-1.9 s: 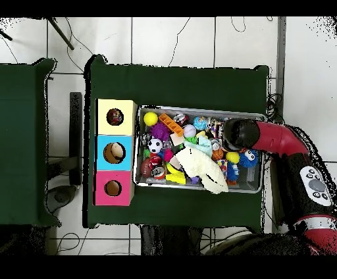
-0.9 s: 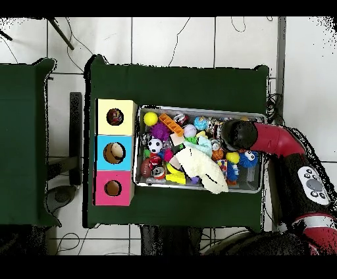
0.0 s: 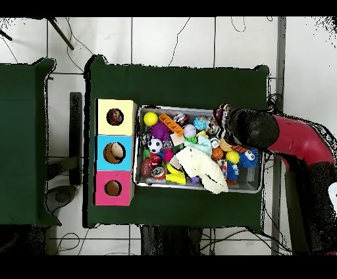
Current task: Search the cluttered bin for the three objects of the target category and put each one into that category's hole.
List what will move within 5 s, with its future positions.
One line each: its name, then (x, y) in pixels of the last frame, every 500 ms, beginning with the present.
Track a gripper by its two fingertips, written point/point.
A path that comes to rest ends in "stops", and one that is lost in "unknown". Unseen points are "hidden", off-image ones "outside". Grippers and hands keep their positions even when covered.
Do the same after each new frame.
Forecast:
polka-dot cloth: (225, 122) (193, 106) (170, 108) (160, 113) (153, 117) (144, 122) (135, 128) (125, 134) (118, 132) (116, 122) (117, 114)
gripper: (227, 113)/(227, 113) (196, 95)/(196, 95) (160, 101)/(160, 101) (155, 110)/(155, 110) (148, 116)/(148, 116) (137, 120)/(137, 120) (128, 127)/(128, 127) (115, 137)/(115, 137) (104, 132)/(104, 132) (108, 117)/(108, 117) (126, 108)/(126, 108)

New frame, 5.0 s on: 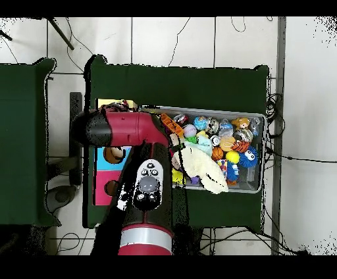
polka-dot cloth: (117, 114) (120, 113) (122, 113) (122, 114) (121, 120) (118, 121) stops
gripper: (126, 108)/(126, 108) (132, 105)/(132, 105) (132, 105)/(132, 105) (131, 107)/(131, 107) (132, 116)/(132, 116) (128, 118)/(128, 118) (121, 120)/(121, 120) (120, 117)/(120, 117) (119, 114)/(119, 114) (118, 112)/(118, 112) (118, 112)/(119, 112)

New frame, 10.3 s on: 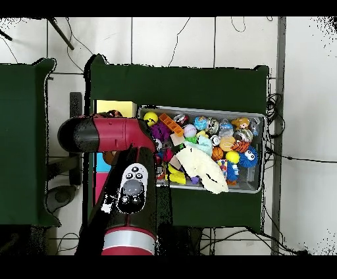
polka-dot cloth: (114, 121) (114, 121) (112, 120) (110, 117) stops
gripper: (111, 118)/(121, 118) (112, 118)/(121, 119) (112, 118)/(112, 118) (106, 114)/(106, 114) (100, 113)/(112, 113) (99, 112)/(112, 114) (101, 112)/(114, 113) (112, 110)/(125, 111) (120, 110)/(122, 110) (121, 110)/(121, 110) (122, 112)/(122, 112)

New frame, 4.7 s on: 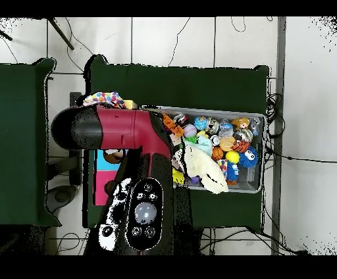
gripper: (121, 110)/(121, 110) (123, 113)/(123, 113) (124, 117)/(124, 117) (124, 117)/(124, 117) (123, 114)/(123, 114) (116, 116)/(116, 116) (114, 116)/(114, 116) (119, 114)/(119, 114) (119, 117)/(119, 117) (120, 114)/(120, 114) (125, 114)/(125, 114)

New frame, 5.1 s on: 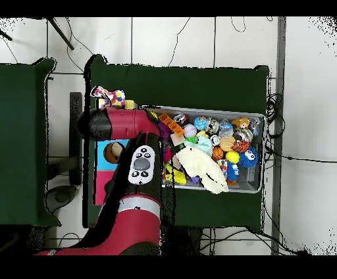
gripper: (125, 111)/(125, 111) (125, 111)/(125, 111) (122, 114)/(122, 114) (120, 107)/(120, 107) (125, 102)/(125, 102) (127, 97)/(127, 97) (120, 90)/(123, 90) (112, 84)/(125, 85) (115, 84)/(127, 85) (118, 89)/(130, 90) (119, 91)/(130, 92)

